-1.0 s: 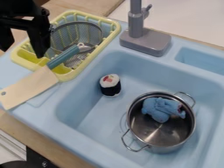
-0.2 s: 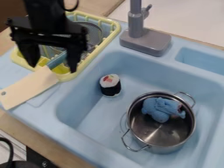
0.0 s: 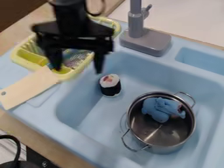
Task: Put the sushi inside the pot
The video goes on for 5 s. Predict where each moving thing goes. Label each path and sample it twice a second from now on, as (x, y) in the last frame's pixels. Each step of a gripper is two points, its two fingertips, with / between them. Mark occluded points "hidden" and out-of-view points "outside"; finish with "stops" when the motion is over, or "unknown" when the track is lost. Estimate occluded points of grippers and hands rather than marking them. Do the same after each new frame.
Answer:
toy sushi roll: (110, 85) (110, 85) (110, 85) (110, 85) (112, 84) (114, 82) (115, 81) (118, 77) (128, 84) (153, 124) (170, 137)
steel pot: (161, 122) (161, 122) (161, 122) (161, 122) (161, 122) (161, 122) (161, 122) (161, 122) (161, 122) (161, 122) (151, 132)
blue plush toy: (161, 109) (161, 109) (161, 109) (161, 109) (161, 109) (161, 109) (161, 109) (161, 109) (161, 109) (161, 109) (139, 120)
black robot gripper: (58, 70)/(99, 73) (98, 84)/(133, 73) (104, 87)/(132, 70) (105, 90)/(129, 72) (106, 92)/(125, 77) (109, 91)/(123, 78) (111, 90)/(124, 77) (114, 87)/(126, 74) (123, 94)/(138, 83) (146, 134)/(166, 125) (162, 147)/(183, 141)

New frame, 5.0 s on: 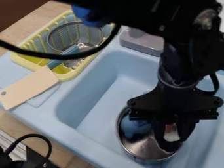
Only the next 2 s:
toy sushi roll: (170, 137) (168, 140) (167, 145) stops
steel pot: (151, 132) (155, 134) stops
blue plush toy: (139, 120) (142, 121) stops
black robot gripper: (162, 147)/(183, 141) (156, 141)/(195, 140) (147, 131)/(194, 131) (125, 116)/(171, 114) (110, 100)/(151, 95)

